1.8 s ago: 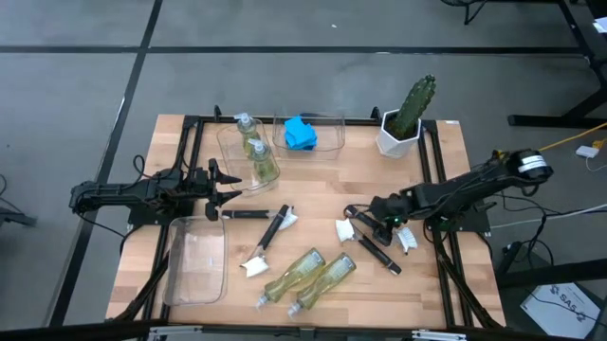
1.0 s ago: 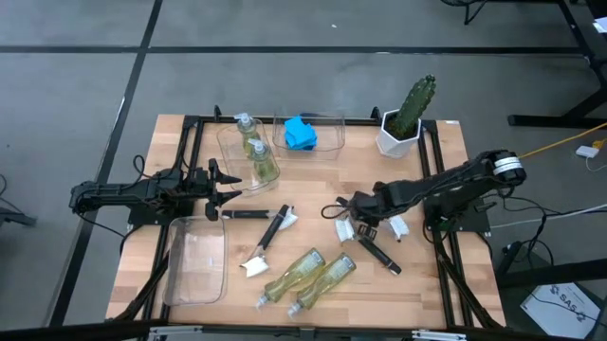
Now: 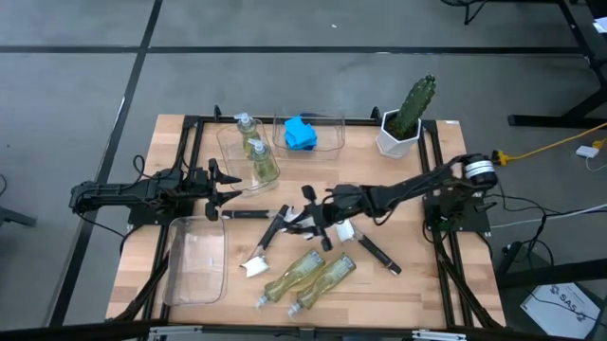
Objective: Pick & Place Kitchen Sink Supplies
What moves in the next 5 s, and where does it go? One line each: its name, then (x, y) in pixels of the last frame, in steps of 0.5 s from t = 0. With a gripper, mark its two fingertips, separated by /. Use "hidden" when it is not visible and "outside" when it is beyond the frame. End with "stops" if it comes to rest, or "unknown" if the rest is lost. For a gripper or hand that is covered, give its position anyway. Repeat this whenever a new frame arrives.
black-handled dish brush: (303, 227) (289, 234) (285, 250) stops
robot's right gripper: (289, 229)/(288, 223) (277, 235)/(275, 226) (290, 232)/(284, 214) (329, 212)/(327, 194) (358, 204)/(358, 187) (373, 202)/(373, 185) (381, 199)/(381, 183) stops

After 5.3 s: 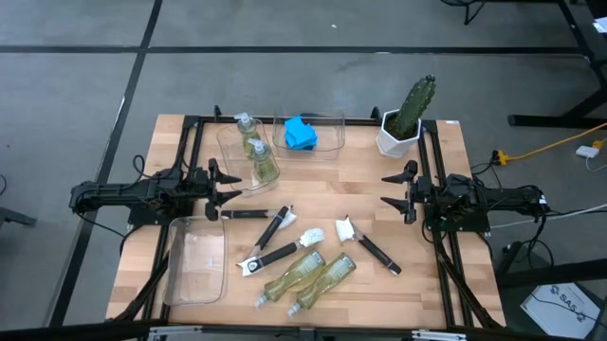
robot's left gripper: (242, 181)/(242, 192) (238, 172)/(240, 183) (240, 177)/(239, 188) (254, 193)/(254, 204) (264, 208)/(265, 218) (267, 217)/(269, 226) (267, 212)/(271, 220) (270, 217)/(275, 224) (272, 221)/(277, 229) (268, 226)/(274, 234) (268, 228)/(272, 233)

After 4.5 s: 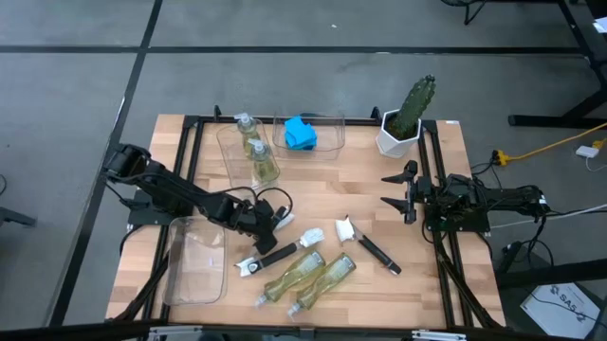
black-handled dish brush: (264, 241) (266, 236) (268, 231) (261, 237) (238, 247) (220, 249) (215, 250) (212, 249) (213, 252) stops
robot's left gripper: (268, 226)/(274, 234) (268, 228)/(272, 233) (275, 226)/(278, 232) (276, 224)/(277, 231) (242, 244)/(242, 251) (225, 236)/(229, 241) (224, 238)/(228, 243) (216, 237)/(220, 241) (217, 232)/(225, 240) (217, 225)/(225, 233) (226, 200)/(233, 210)

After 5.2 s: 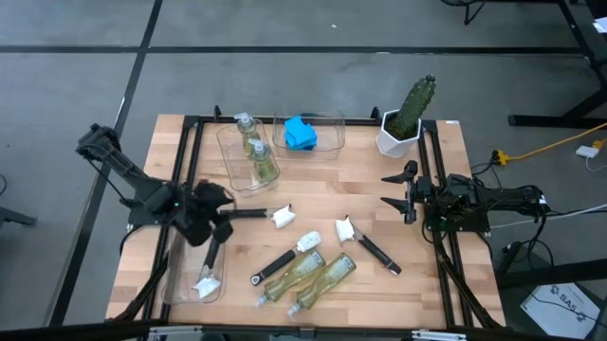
black-handled dish brush: (258, 214) (258, 214) (258, 214) (258, 214) (258, 214) (258, 214) (258, 214) (259, 215) (255, 217) (248, 221) (241, 224)
robot's left gripper: (235, 202)/(241, 213) (262, 203)/(265, 216) (268, 204)/(269, 217) (267, 206)/(268, 218) (266, 207)/(268, 218) (275, 218)/(274, 231) (274, 210)/(273, 223) (272, 208)/(271, 220) (270, 217)/(268, 225) (271, 222)/(271, 230) (261, 210)/(264, 218)

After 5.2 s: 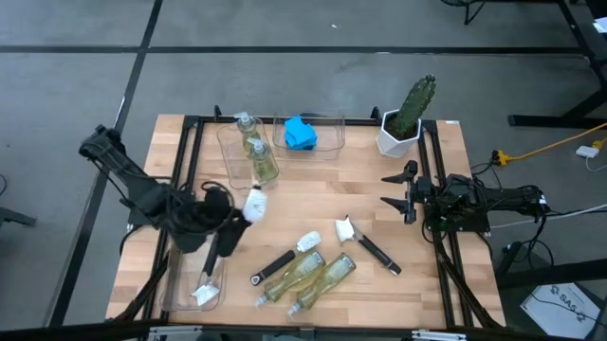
black-handled dish brush: (286, 258) (286, 258) (286, 258) (286, 258) (286, 258) (286, 258) (286, 258) (286, 258) (288, 257) (297, 247) (307, 231)
black-handled dish brush: (210, 264) (210, 264) (211, 266) (208, 269) (203, 270) (203, 270) (203, 270) (203, 270) (211, 269) (231, 260) (244, 248)
black-handled dish brush: (238, 225) (214, 242) (218, 255) (221, 257) (211, 255) (207, 260) (205, 261) (205, 263) (211, 264) (225, 260) (235, 255)
clear plastic bin: (193, 266) (193, 266) (197, 266) (202, 266) (198, 266) (198, 266) (198, 266) (199, 267) (206, 269) (221, 265) (233, 257)
robot's left gripper: (249, 215)/(252, 222) (212, 234)/(218, 239) (219, 246)/(226, 250) (225, 250)/(230, 254) (206, 244)/(213, 249) (204, 248)/(215, 256) (194, 252)/(206, 262) (208, 288)/(212, 298) (233, 305)/(233, 305) (263, 272)/(263, 272) (280, 232)/(280, 232)

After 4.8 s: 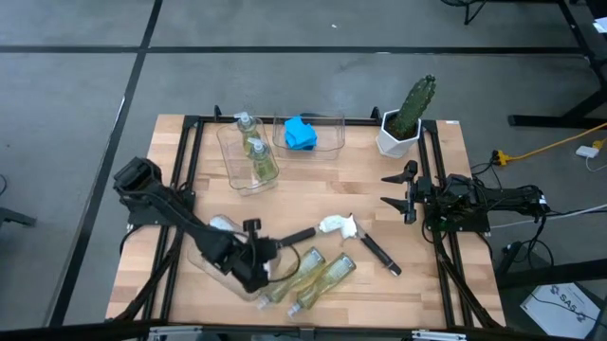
black-handled dish brush: (308, 233) (306, 229) (306, 229) (306, 229) (306, 227) (306, 223) (303, 221) (281, 230) (253, 259) (239, 265) (237, 265)
robot's left gripper: (274, 249)/(274, 249) (288, 220)/(288, 220) (322, 212)/(323, 219) (309, 211)/(312, 223) (306, 223)/(308, 235) (306, 224)/(308, 231) (304, 219)/(306, 226) (284, 227)/(287, 235) (244, 257)/(243, 265) (223, 259)/(223, 268) (229, 258)/(226, 266)

